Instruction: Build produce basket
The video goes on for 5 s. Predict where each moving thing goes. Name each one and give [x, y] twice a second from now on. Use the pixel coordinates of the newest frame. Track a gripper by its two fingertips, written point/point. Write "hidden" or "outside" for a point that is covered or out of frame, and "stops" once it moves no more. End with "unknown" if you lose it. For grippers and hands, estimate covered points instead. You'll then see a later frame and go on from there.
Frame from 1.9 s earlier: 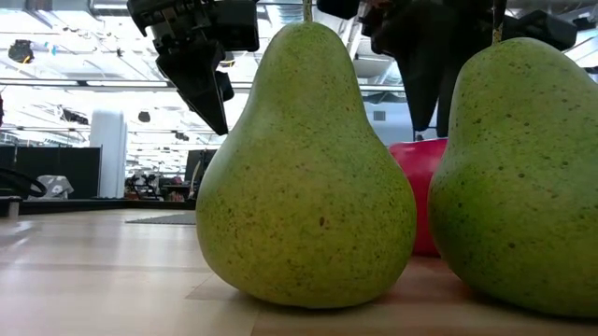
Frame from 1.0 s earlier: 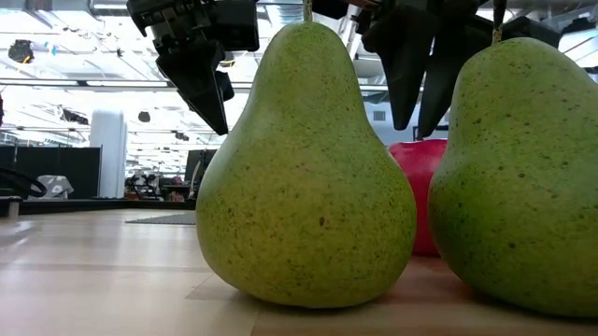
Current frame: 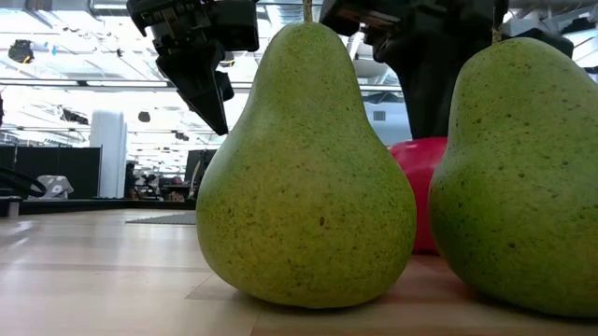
red apple: [437, 195] [439, 193] [433, 117] [413, 40] [394, 37] hidden hidden hidden hidden hidden hidden
robot's left gripper: [222, 132]/[219, 127] [222, 132]/[218, 127] [221, 132]/[218, 127] [215, 134]/[211, 128] [233, 131]/[233, 125] [245, 131]/[247, 125] stops
robot's right gripper: [419, 166]/[440, 170] [426, 168]/[428, 169] [449, 96]/[450, 96] [399, 29]/[399, 29] [403, 35]/[403, 35] [349, 75]/[349, 75] [333, 142]/[333, 142] [330, 161]/[330, 161] stops

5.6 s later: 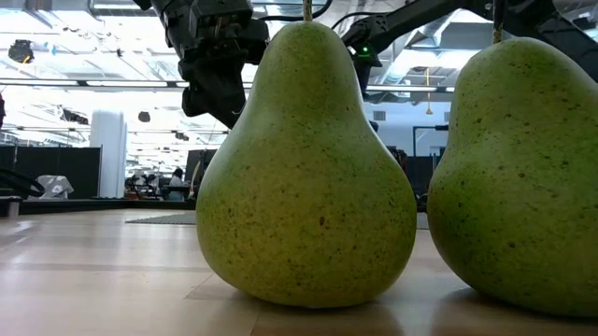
robot's left gripper: [244, 131]/[246, 125] [244, 131]/[246, 125] [244, 131]/[246, 125] [243, 131]/[245, 125] [242, 130]/[243, 124] [241, 129]/[240, 123] [253, 128]/[254, 121] [262, 173]/[265, 168] [267, 184]/[271, 181] [274, 185]/[279, 183] [276, 185]/[280, 182]
robot's right gripper: [334, 165]/[336, 165] [337, 166]/[338, 166] [335, 165]/[339, 166] [365, 162]/[369, 162] [392, 89]/[396, 91] outside outside outside stops

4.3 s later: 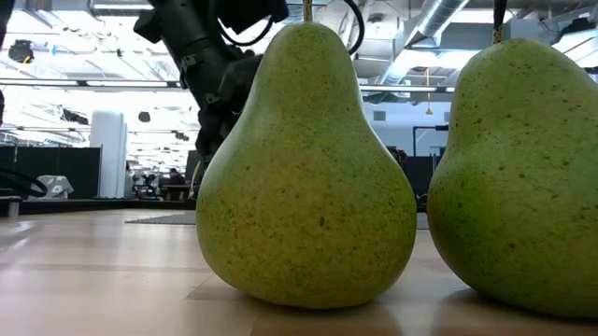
robot's left gripper: [271, 185]/[276, 182] [279, 184]/[283, 180] [277, 185]/[279, 182] [275, 186]/[278, 178] [277, 187]/[281, 179] [274, 215]/[279, 209] [303, 191]/[309, 178] [317, 179]/[324, 167] [312, 182]/[318, 170] [303, 155]/[307, 139] [309, 122]/[303, 109]

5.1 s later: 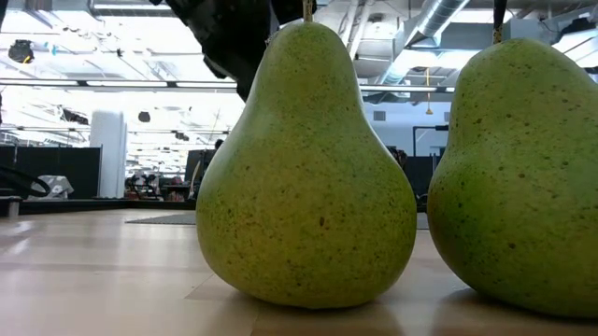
robot's left gripper: [306, 123]/[299, 110] [308, 110]/[301, 91] [311, 102]/[300, 81] [322, 123]/[312, 104] [325, 133]/[316, 117] [325, 148]/[319, 135] [323, 117]/[322, 114] [275, 126]/[269, 118] [272, 130]/[258, 113] [280, 125]/[265, 108] [283, 123]/[268, 105]

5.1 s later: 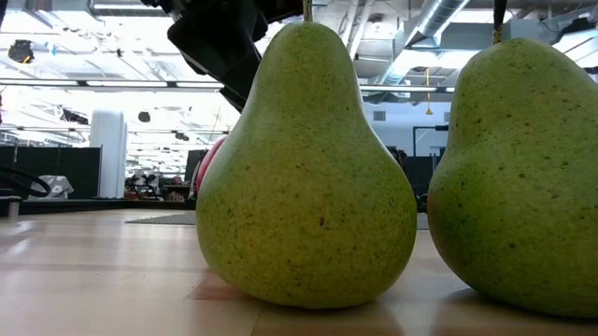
red apple: [260, 192] [253, 189] [148, 184] [167, 186] [186, 188] [197, 189] [194, 189] [189, 189] stops
robot's left gripper: [283, 123]/[269, 106] [281, 138]/[267, 120] [280, 148]/[266, 129] [260, 116]/[255, 109] [275, 128]/[275, 128] [288, 174]/[288, 174] [298, 178]/[298, 178] [303, 177]/[303, 177] [288, 192]/[288, 192] [296, 196]/[296, 196] [298, 189]/[298, 189]
robot's right gripper: outside outside outside outside [506, 62]/[506, 62] [440, 132]/[440, 132] [393, 199]/[393, 199] [375, 203]/[375, 203] [361, 202]/[361, 202] [357, 198]/[357, 198] [351, 192]/[351, 192]

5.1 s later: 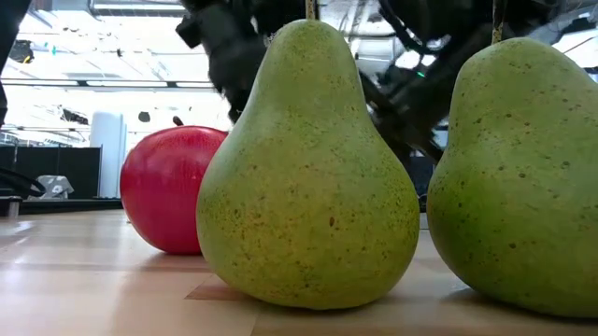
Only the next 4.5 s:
gray mat: [308, 220] [308, 220] [308, 220] [308, 220] [308, 220] [297, 221] [292, 222] stops
robot's left gripper: [305, 178]/[305, 178] [329, 110]/[329, 110] [359, 30]/[359, 30] [318, 69]/[318, 69] [263, 63]/[263, 63] [220, 25]/[220, 25] [211, 14]/[211, 14] [189, 25]/[189, 25] [185, 64]/[185, 64] [202, 59]/[202, 59]
robot's right gripper: [343, 181]/[343, 182] [340, 96]/[341, 96] [340, 19]/[340, 20] [353, 48]/[353, 48] [359, 118]/[359, 118] [329, 166]/[329, 166] [321, 109]/[321, 109] [403, 48]/[403, 48] [539, 8]/[539, 8] [502, 8]/[502, 20]

